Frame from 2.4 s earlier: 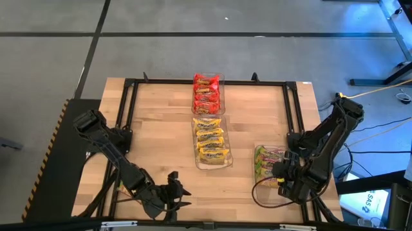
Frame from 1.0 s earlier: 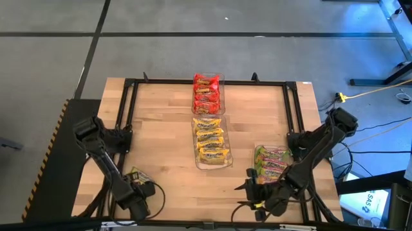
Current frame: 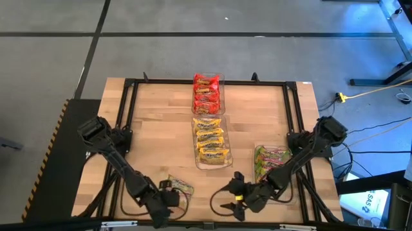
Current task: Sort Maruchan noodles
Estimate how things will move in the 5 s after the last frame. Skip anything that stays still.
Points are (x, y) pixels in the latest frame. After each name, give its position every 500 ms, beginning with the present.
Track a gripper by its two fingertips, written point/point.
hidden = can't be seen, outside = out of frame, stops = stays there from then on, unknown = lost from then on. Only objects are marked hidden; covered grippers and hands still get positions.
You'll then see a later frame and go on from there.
green Maruchan noodle packet: (177, 191) (180, 196) (188, 199) (193, 200) (196, 202) (199, 203) (200, 204) (201, 202) (200, 198) (200, 194) (231, 189)
robot's left gripper: (175, 205)/(174, 213) (174, 188)/(178, 194) (190, 195)/(191, 202) (181, 206)/(181, 214) (188, 205)/(188, 212) (189, 203)/(190, 210) (190, 203)/(191, 210) (192, 202)/(193, 209) (185, 201)/(185, 208) (177, 209)/(177, 217) (178, 211)/(178, 219)
robot's right gripper: (221, 206)/(221, 192) (213, 196)/(216, 184) (210, 198)/(214, 187) (204, 198)/(208, 189) (200, 198)/(205, 190) (200, 206)/(203, 197) (201, 209)/(204, 200) (197, 204)/(200, 197) (196, 199)/(197, 195) (200, 199)/(200, 195) (218, 193)/(218, 188)

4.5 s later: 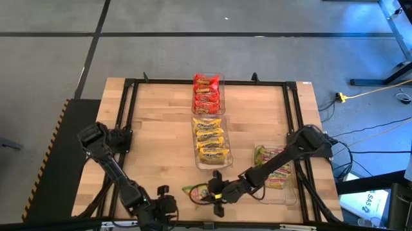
green Maruchan noodle packet: (200, 194) (231, 189) (259, 183) (271, 179) (271, 182) (272, 185) stops
robot's left gripper: (177, 209)/(177, 217) (178, 211)/(178, 219) (182, 206)/(183, 214) (184, 205)/(184, 212) (184, 204)/(185, 212) (183, 194)/(184, 202) (187, 166)/(187, 166) (181, 142)/(181, 142) (171, 134)/(171, 134) (164, 129)/(164, 129) (162, 129)/(162, 129)
robot's right gripper: (200, 199)/(200, 195) (218, 193)/(218, 188) (268, 193)/(268, 188) (279, 185)/(278, 180) (274, 190)/(273, 183) (276, 190)/(274, 178) (253, 170)/(252, 164) (246, 146)/(246, 146) (249, 137)/(249, 137) (251, 134)/(251, 134) (256, 130)/(256, 130)

